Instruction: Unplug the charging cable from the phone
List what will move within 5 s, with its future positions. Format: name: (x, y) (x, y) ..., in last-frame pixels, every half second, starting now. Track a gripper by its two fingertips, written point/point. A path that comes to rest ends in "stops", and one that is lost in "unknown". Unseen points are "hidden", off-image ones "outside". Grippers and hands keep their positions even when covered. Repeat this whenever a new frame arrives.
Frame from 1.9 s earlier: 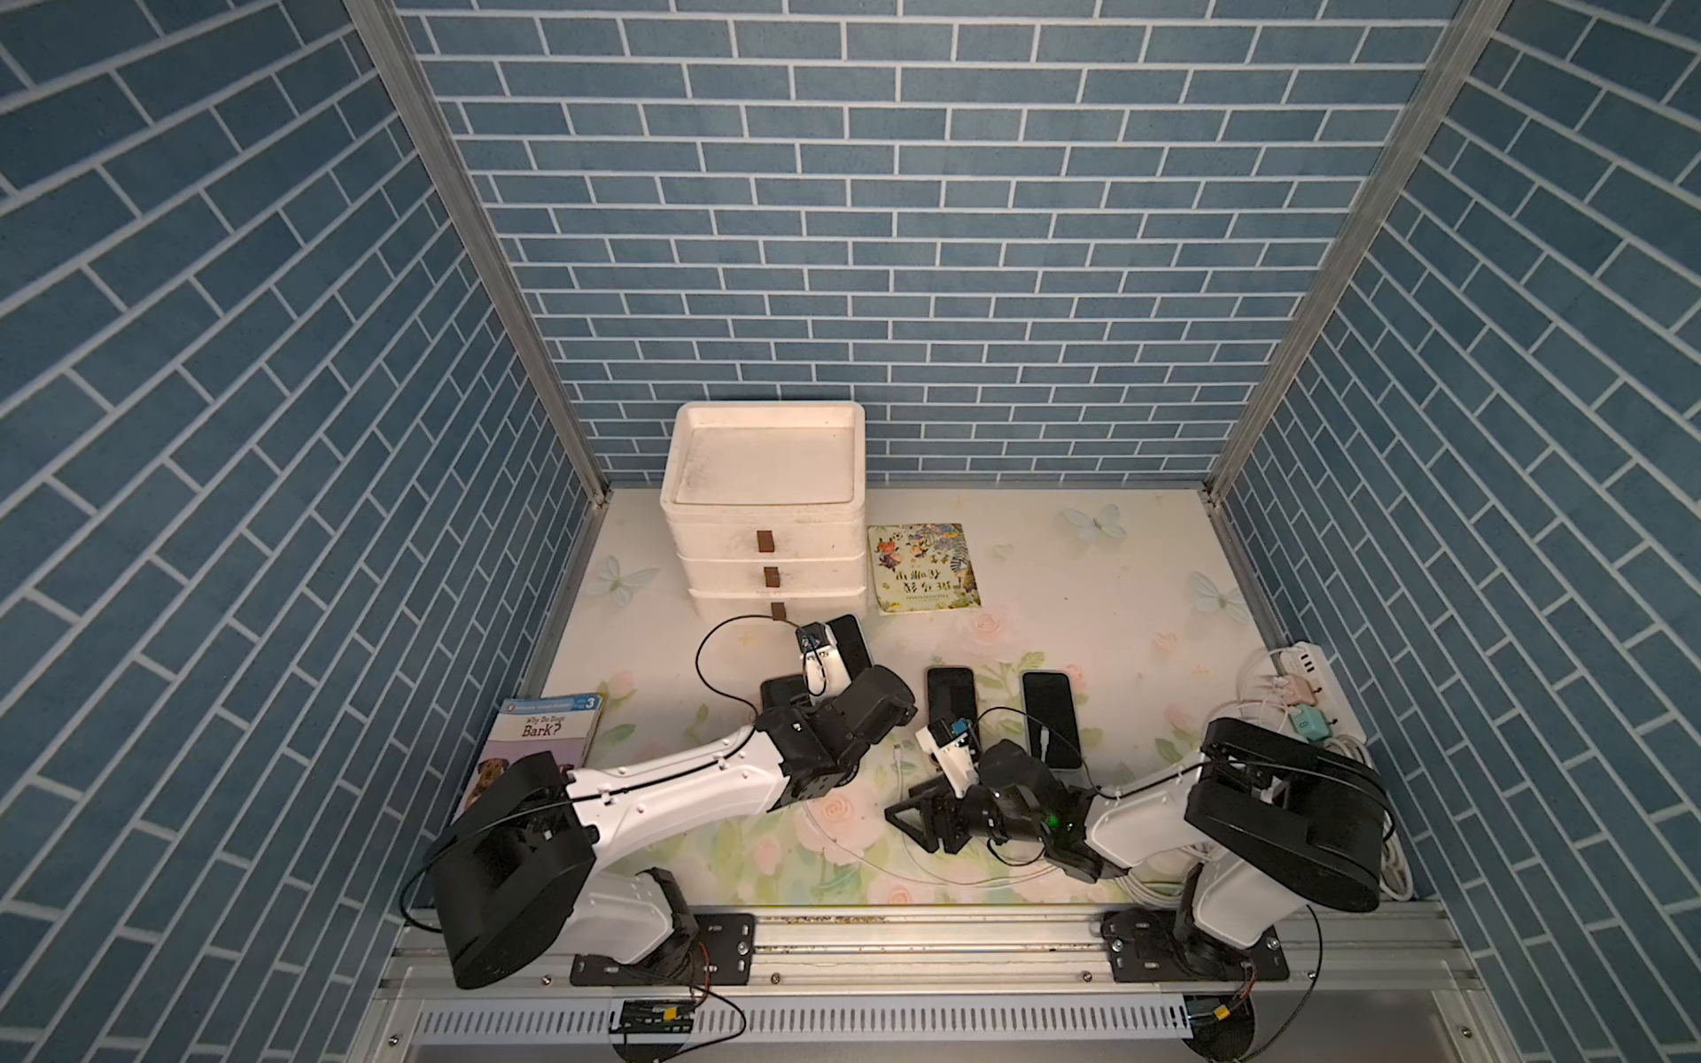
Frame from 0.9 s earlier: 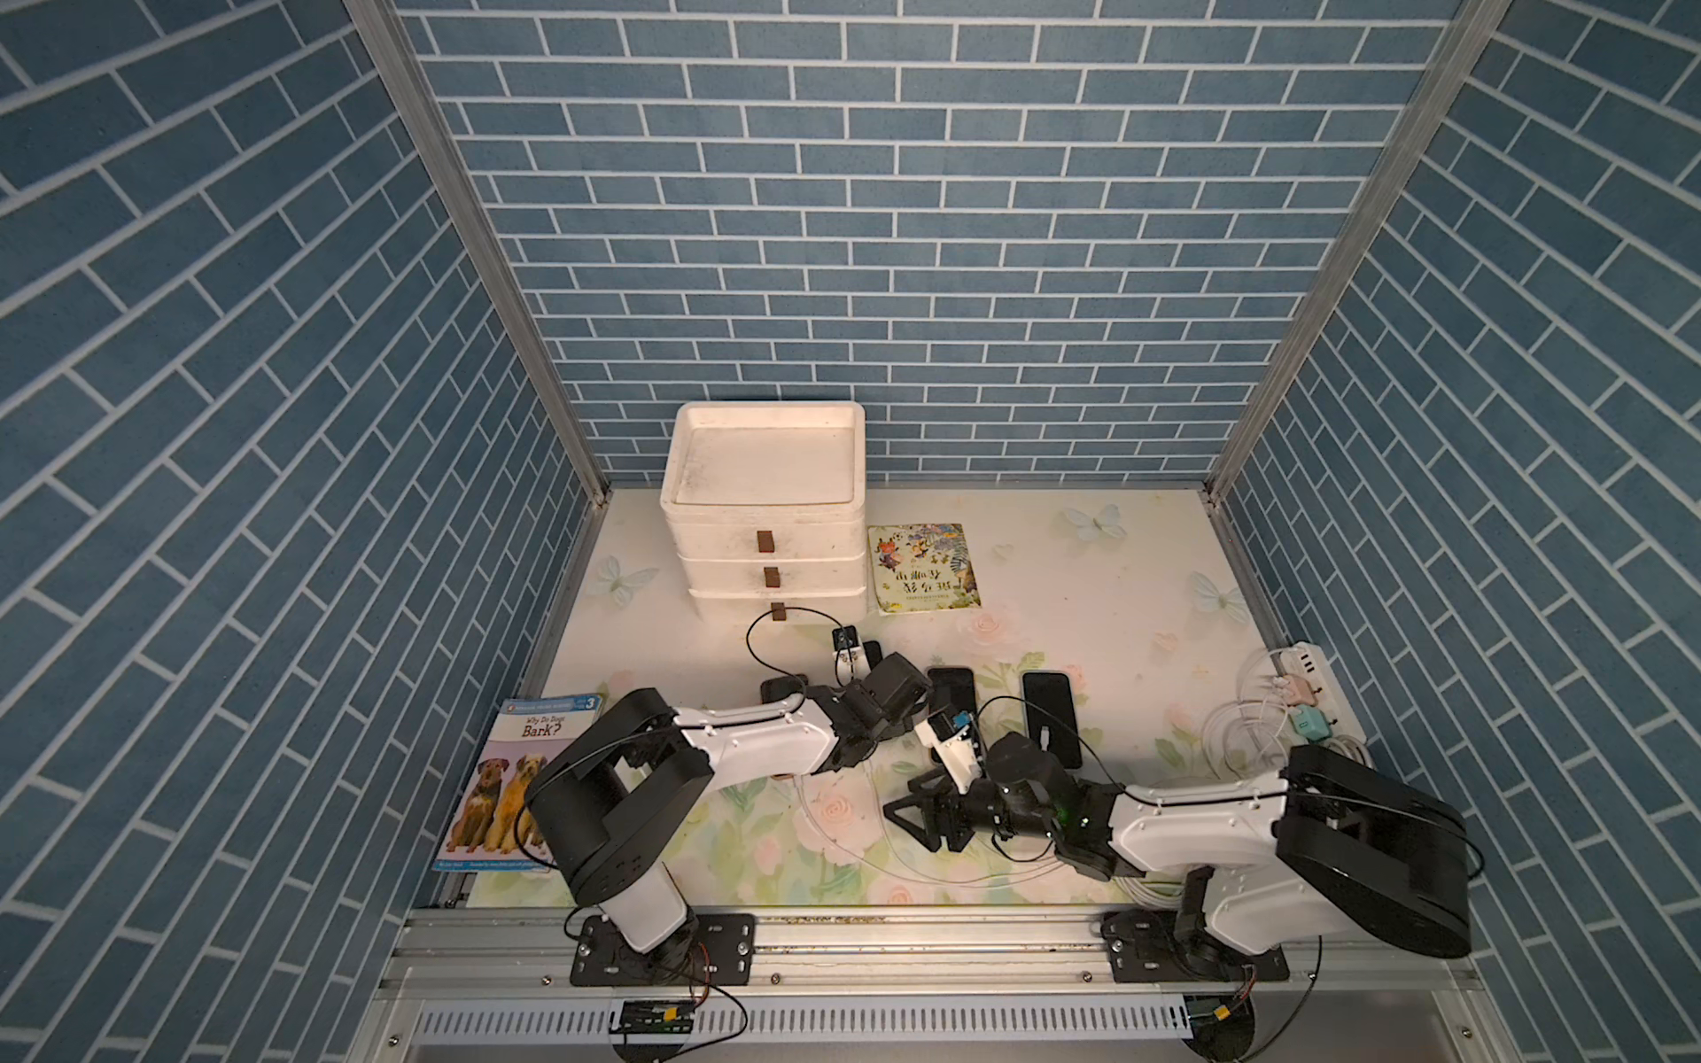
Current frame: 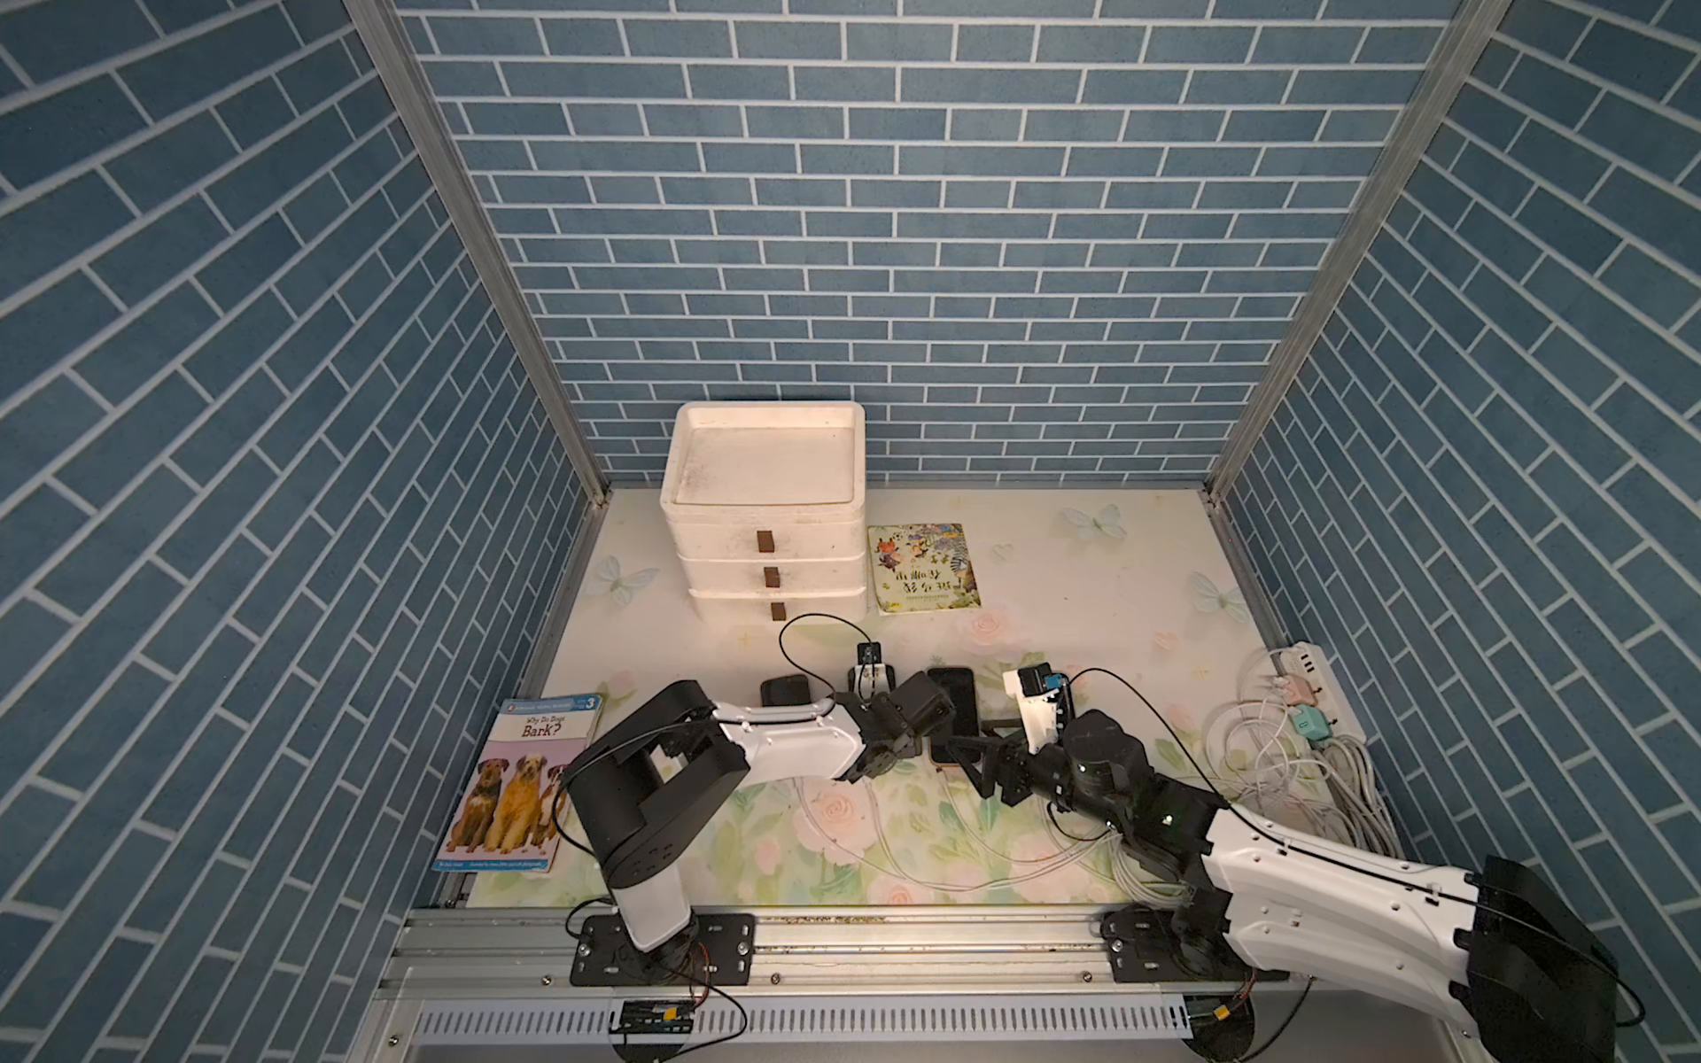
black smartphone: (789, 723) (789, 723) (789, 723) (789, 723) (791, 723) (794, 724) (795, 719) (804, 697) (808, 688) stops
robot's left gripper: (850, 727)/(902, 724) (829, 693)/(897, 682) (733, 716)/(800, 693) (755, 732)/(821, 722) (768, 734)/(823, 724) (771, 734)/(822, 724) (766, 734)/(819, 720) (776, 710)/(827, 692) stops
robot's right gripper: (949, 741)/(982, 726) (958, 731)/(1013, 717) (1006, 704)/(1068, 707) (999, 715)/(1060, 718) (993, 714)/(1054, 716) (980, 723)/(1039, 720) (929, 756)/(987, 740) (887, 765)/(935, 741) (851, 788)/(883, 760) (824, 797)/(845, 776) (825, 798)/(838, 784)

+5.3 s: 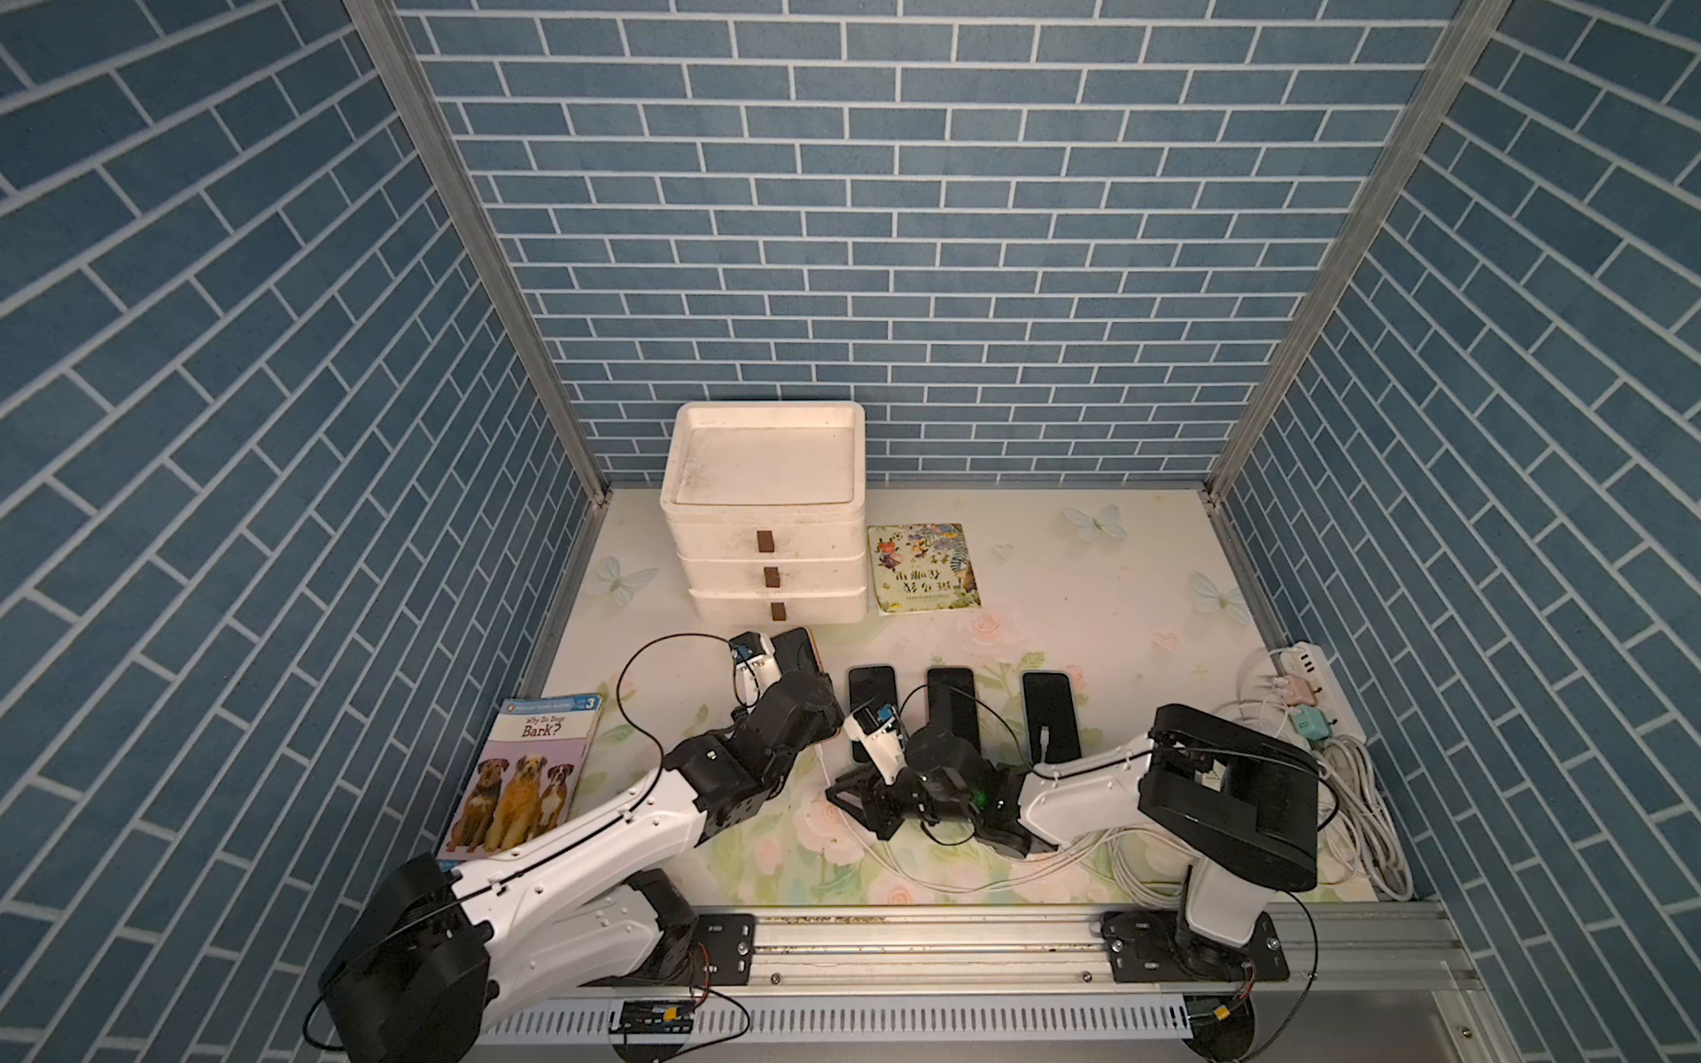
black smartphone: (808, 683) (805, 683) (805, 683) (805, 683) (800, 678) (784, 672) (773, 680) (772, 687) (782, 695) (798, 708) (800, 724)
robot's left gripper: (779, 700)/(828, 680) (778, 699)/(828, 679) (779, 699)/(829, 680) (778, 698)/(829, 680) (772, 696)/(824, 677) (759, 690)/(811, 668) (744, 702)/(796, 676) (742, 707)/(793, 681) (757, 712)/(809, 690) (772, 721)/(824, 707) (774, 730)/(825, 719)
robot's right gripper: (826, 796)/(837, 785) (827, 793)/(831, 790) (828, 793)/(830, 790) (828, 792)/(831, 790) (825, 795)/(828, 792) (827, 808)/(829, 805) (808, 825)/(824, 806) (794, 841)/(810, 817) (815, 824)/(849, 778) (913, 724)/(961, 697) (947, 726)/(998, 706)

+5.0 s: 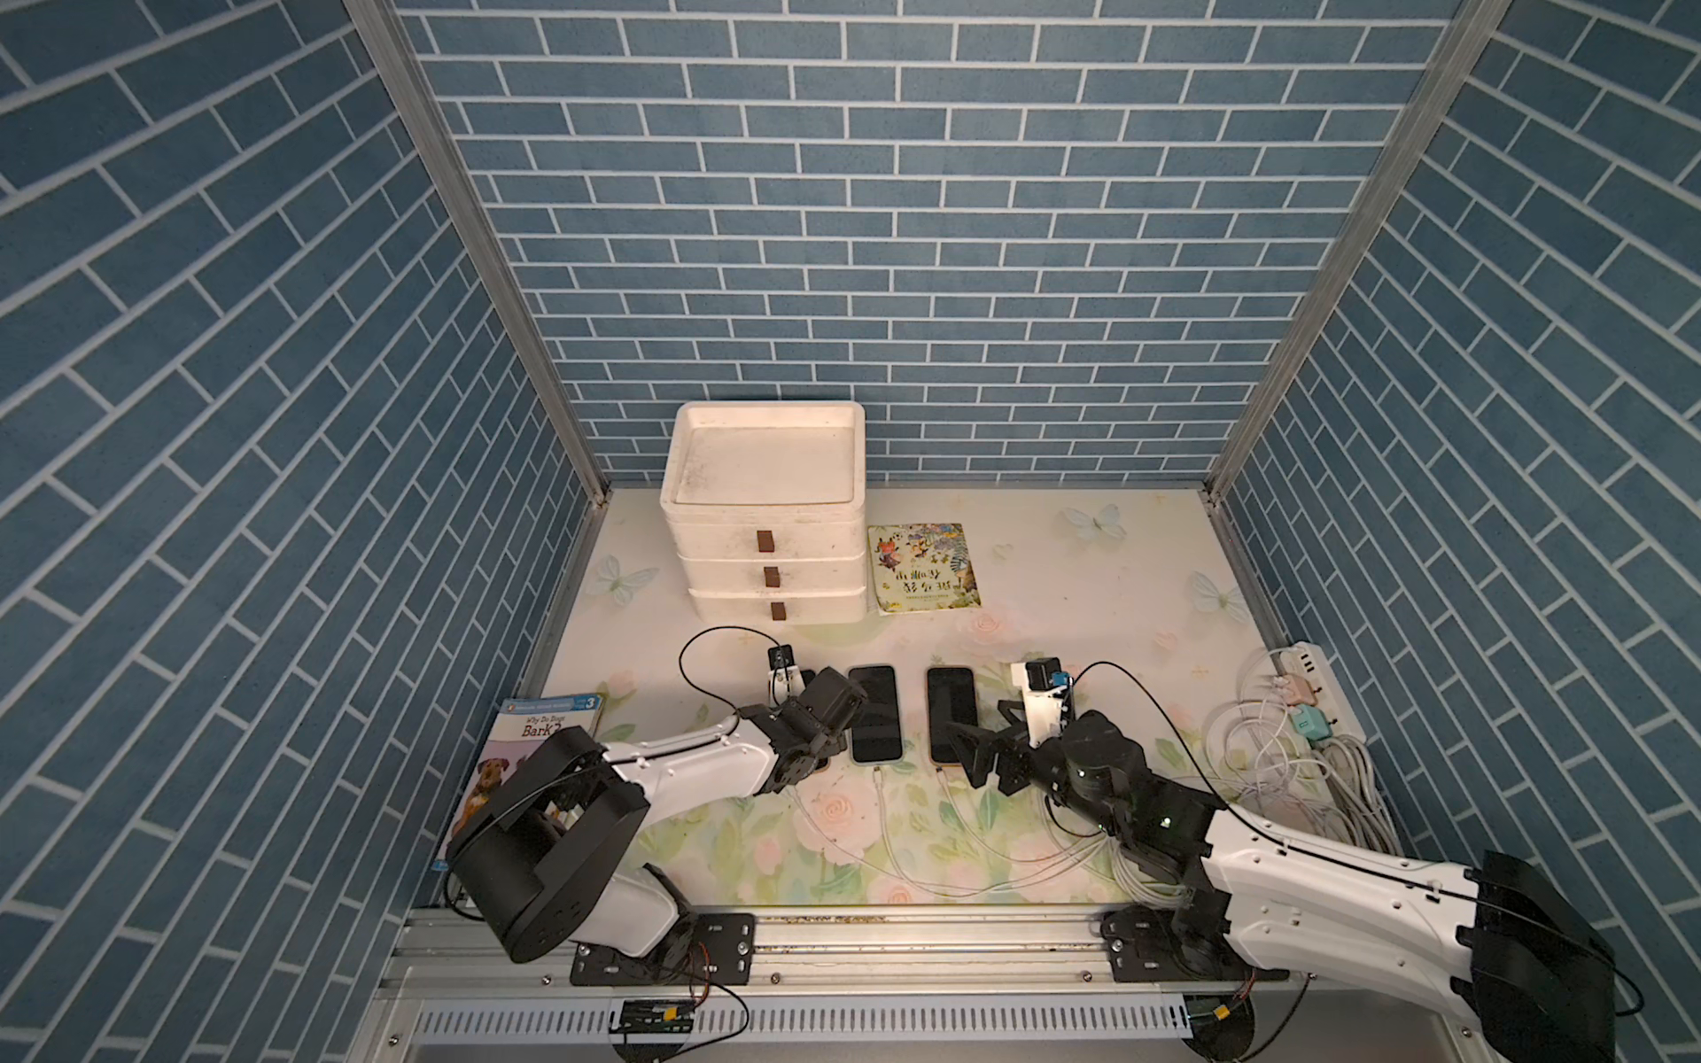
robot's left gripper: (773, 731)/(825, 719) (775, 735)/(827, 725) (775, 733)/(828, 724) (770, 698)/(837, 682) (676, 606)/(752, 571) (584, 666)/(648, 629) (594, 677)/(660, 638) (618, 644)/(687, 621) stops
robot's right gripper: (948, 725)/(999, 706) (958, 718)/(1010, 701) (970, 711)/(1024, 699) (994, 684)/(1052, 680) (1125, 625)/(1184, 653) (1191, 638)/(1254, 677) (1140, 628)/(1208, 643) (1135, 624)/(1204, 634) stops

